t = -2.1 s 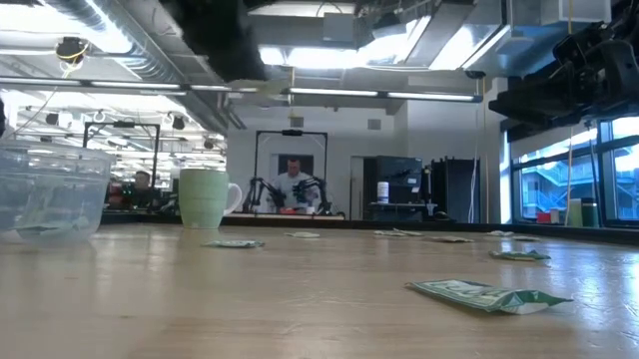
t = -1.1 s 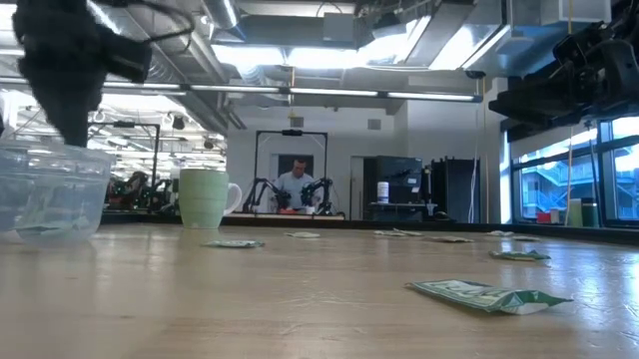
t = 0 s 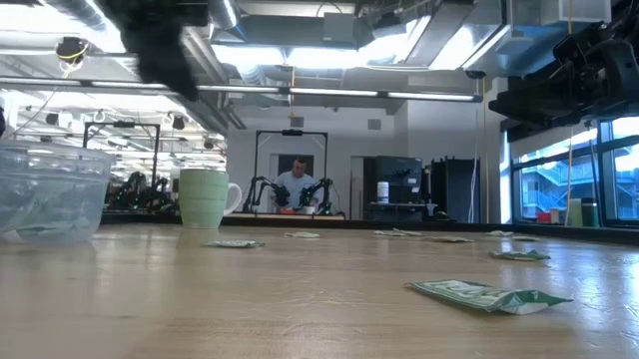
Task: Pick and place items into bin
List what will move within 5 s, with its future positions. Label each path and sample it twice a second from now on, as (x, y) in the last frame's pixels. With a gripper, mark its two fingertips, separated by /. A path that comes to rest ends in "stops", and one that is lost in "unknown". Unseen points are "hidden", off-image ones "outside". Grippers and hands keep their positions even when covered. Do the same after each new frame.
green and white packet: (302, 235) (302, 235) (302, 235) (303, 235) (302, 234) (297, 234) (297, 234) (297, 234) (301, 234) (302, 233) (301, 188)
robot's left gripper: (197, 100)/(197, 95) (293, 151)/(293, 147) (308, 204)/(310, 204) (302, 232)/(304, 233) (301, 235)/(301, 235) (302, 206)/(302, 206) (303, 195)/(304, 194) (299, 212)/(301, 212) (294, 236)/(296, 237) (292, 240)/(292, 240) (299, 198)/(299, 198)

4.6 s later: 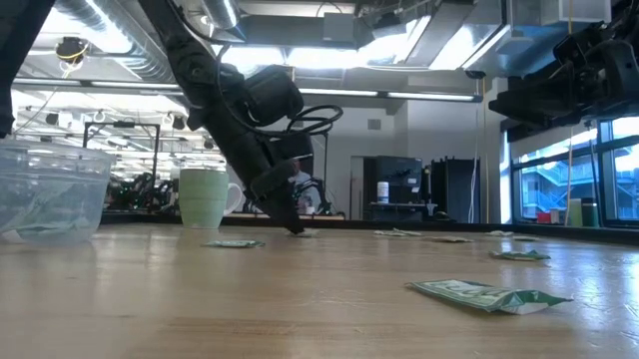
green and white packet: (303, 232) (300, 177) (266, 109) (187, 95) (92, 112) (78, 145) (63, 177) (52, 203) stops
robot's left gripper: (292, 240)/(292, 240) (299, 183)/(299, 183) (261, 101)/(261, 101) (184, 97)/(184, 97) (88, 105)/(87, 104) (54, 150)/(54, 150) (53, 152)/(53, 152) (116, 113)/(116, 109) (208, 104)/(207, 100) (279, 114)/(277, 113) (285, 88)/(284, 84)
robot's right gripper: (496, 100)/(488, 106) (496, 100)/(488, 107) (496, 100)/(488, 107) (496, 100)/(488, 107) (496, 100)/(488, 107) (496, 100)/(488, 107) (496, 100)/(488, 107) (496, 100)/(488, 107) (495, 95)/(488, 105) (499, 74)/(491, 89) (499, 118)/(499, 129)

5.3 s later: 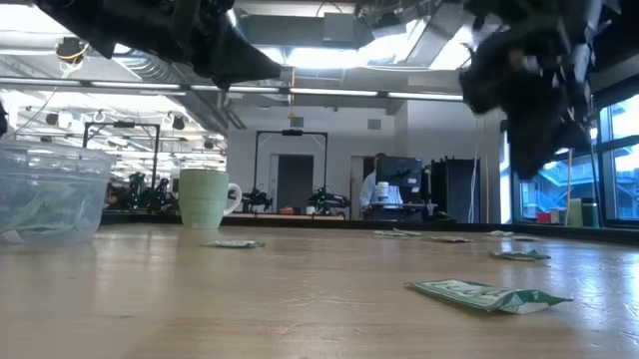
green and white packet: (520, 255) (520, 255) (522, 256) (521, 255) (519, 256) (518, 256) (518, 256) (520, 255) (507, 253) stops
robot's left gripper: (278, 73)/(278, 69) (277, 77)/(277, 74) (277, 77)/(277, 74) (277, 80)/(276, 76) (276, 81)/(275, 77) (275, 84)/(274, 81) (275, 84)/(274, 81) (275, 84)/(274, 81) (274, 87)/(273, 84) stops
robot's right gripper: (515, 175)/(522, 182) (532, 233)/(542, 237) (529, 255)/(540, 257) (515, 248)/(527, 251) (514, 249)/(526, 252) (512, 251)/(523, 255) (526, 269)/(534, 271) (534, 269)/(534, 269) (522, 186)/(522, 186) (468, 133)/(469, 136) (479, 138)/(482, 144)

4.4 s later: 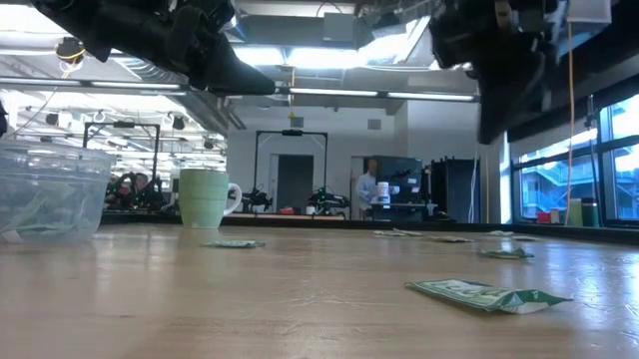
robot's left gripper: (273, 90)/(272, 87) (273, 90)/(272, 88) (273, 91)/(272, 88) (260, 116)/(259, 114) (259, 118)/(257, 116) (259, 118)/(257, 116) (258, 119)/(257, 116) stops
robot's right gripper: (481, 141)/(481, 142) (469, 133)/(470, 137) (491, 163)/(503, 176) (494, 234)/(513, 240) (503, 261)/(519, 261) (511, 260)/(515, 260) (498, 190)/(500, 191) outside outside outside outside

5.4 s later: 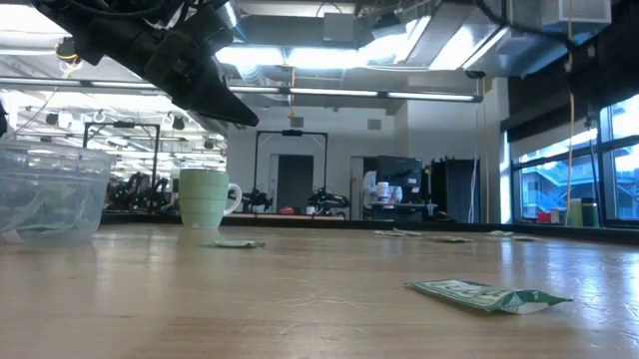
green and white packet: hidden hidden hidden hidden hidden hidden hidden (637, 121) (449, 89) (331, 75) (303, 72)
robot's left gripper: (256, 122)/(254, 120) (256, 122)/(255, 120) (257, 122)/(255, 120) (256, 122)/(254, 120) (257, 122)/(255, 120) (257, 122)/(255, 120) (257, 122)/(255, 120) (260, 108)/(256, 108) (245, 33)/(227, 46) (273, 46)/(258, 62) (287, 50)/(273, 66)
robot's right gripper: outside outside outside outside outside outside outside outside (468, 111)/(468, 111) (345, 86)/(345, 86) (319, 85)/(319, 85)

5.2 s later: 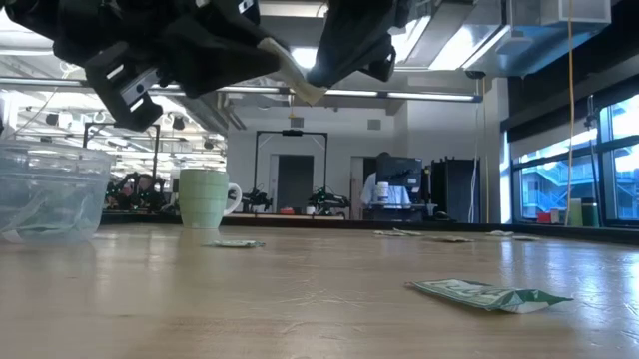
green and white packet: (292, 71) (288, 74) (250, 88) (168, 108) (96, 110) (66, 127) (56, 158) (49, 187) (48, 192) stops
robot's left gripper: (286, 55)/(278, 64) (280, 62)/(280, 62) (255, 65)/(255, 66) (165, 97)/(164, 97) (102, 80)/(102, 80) (71, 119)/(71, 119) (69, 133)/(67, 131) (114, 88)/(110, 83) (225, 106)/(221, 104) (225, 201)/(217, 201) (226, 227)/(216, 228)
robot's right gripper: (319, 85)/(319, 85) (321, 80)/(322, 83) (388, 116)/(389, 123) (428, 99)/(428, 103) (461, 120)/(463, 125) (468, 133)/(470, 137) (462, 129)/(464, 134) (461, 128)/(464, 134) (452, 123)/(455, 128) stops

